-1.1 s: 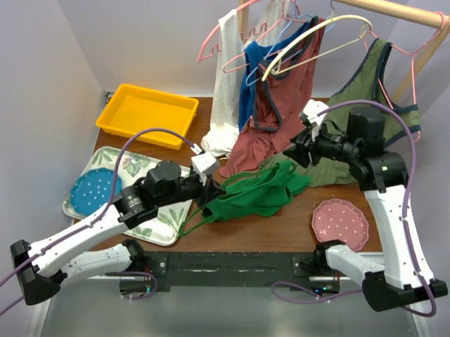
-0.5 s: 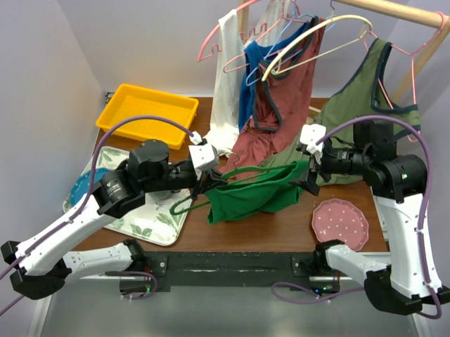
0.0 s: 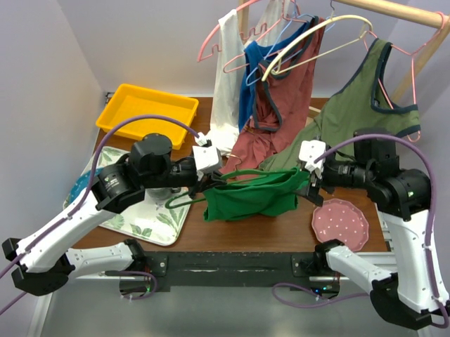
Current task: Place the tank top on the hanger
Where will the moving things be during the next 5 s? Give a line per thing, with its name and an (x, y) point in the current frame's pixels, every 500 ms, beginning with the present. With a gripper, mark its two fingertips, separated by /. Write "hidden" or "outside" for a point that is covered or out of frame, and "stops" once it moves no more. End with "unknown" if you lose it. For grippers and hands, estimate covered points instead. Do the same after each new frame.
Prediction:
bright green tank top: (253, 196) (255, 200) (269, 204) (293, 188) (316, 148) (334, 121) (330, 119) (329, 118) (332, 118) (334, 118) (337, 117)
green hanger: (231, 185) (238, 187) (276, 187) (317, 167) (348, 105) (377, 65) (368, 65) (366, 64) (367, 65) stops
cream hanger: (320, 43) (320, 43) (320, 43) (320, 43) (320, 43) (320, 44) (319, 51) (324, 52) (317, 48) (319, 50) (321, 52)
robot's left gripper: (227, 180)/(227, 181) (234, 183)/(234, 183) (240, 161)/(244, 183) (186, 141)/(208, 167) (177, 171)/(196, 190) (173, 176)/(192, 194) (173, 175)/(192, 193) (173, 176)/(192, 193) (167, 169)/(186, 184) (122, 137)/(144, 151) (117, 146)/(140, 157)
robot's right gripper: (293, 190)/(300, 160) (283, 193)/(283, 184) (288, 195)/(288, 194) (327, 184)/(327, 184) (355, 128)/(356, 128) (377, 82)/(378, 82) (369, 77)/(370, 77) (361, 80)/(369, 82) (370, 77)/(410, 78) (405, 110)/outside (406, 127)/outside

